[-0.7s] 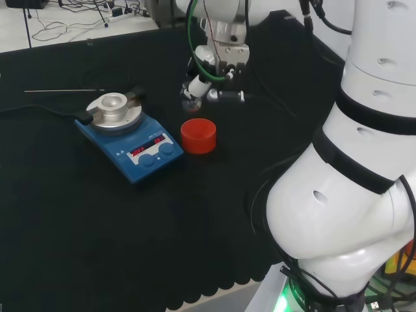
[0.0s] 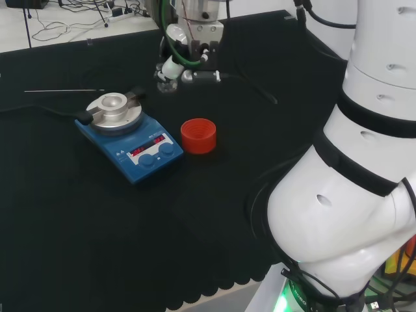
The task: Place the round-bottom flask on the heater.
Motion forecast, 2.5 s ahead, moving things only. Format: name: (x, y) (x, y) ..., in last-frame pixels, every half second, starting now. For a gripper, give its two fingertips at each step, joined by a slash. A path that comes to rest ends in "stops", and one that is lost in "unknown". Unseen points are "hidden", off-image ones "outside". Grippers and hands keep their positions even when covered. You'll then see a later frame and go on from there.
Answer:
round-bottom glass flask: (168, 81) (145, 77) (121, 81) (108, 88) (110, 94) (112, 95)
robot gripper: (159, 70)/(172, 78) (136, 67)/(150, 74) (112, 71)/(125, 78) (99, 79)/(113, 85) (102, 84)/(115, 90) (104, 84)/(117, 91)

